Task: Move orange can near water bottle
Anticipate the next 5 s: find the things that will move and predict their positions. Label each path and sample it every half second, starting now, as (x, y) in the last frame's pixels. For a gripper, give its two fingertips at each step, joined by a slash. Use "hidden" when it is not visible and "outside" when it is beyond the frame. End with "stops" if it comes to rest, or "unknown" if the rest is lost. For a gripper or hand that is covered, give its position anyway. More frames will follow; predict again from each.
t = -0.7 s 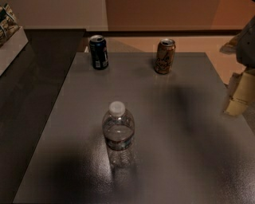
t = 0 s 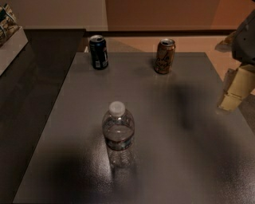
orange can: (165, 57) (165, 57) (165, 57) (165, 57) (165, 57) (165, 57) (165, 57) (166, 56) (167, 56) (168, 59) (168, 68)
robot gripper: (222, 111)/(216, 48) (207, 98)/(210, 42) (194, 86)/(203, 38) (181, 77)/(197, 36) (169, 72)/(190, 38) (160, 67)/(182, 41) (155, 62)/(172, 45) (157, 61)/(171, 46) (159, 59)/(169, 47) (161, 62)/(169, 50) (163, 73)/(171, 57)

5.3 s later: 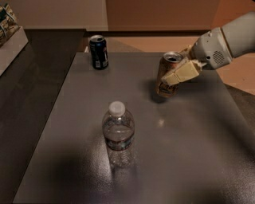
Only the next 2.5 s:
orange can: (169, 75) (169, 93) (162, 109) (154, 123) (151, 127) (149, 129)
robot gripper: (164, 81)/(172, 62) (165, 101)/(169, 76) (160, 120)/(161, 90) (153, 136)/(152, 102) (149, 141)/(148, 107) (148, 142)/(147, 109)

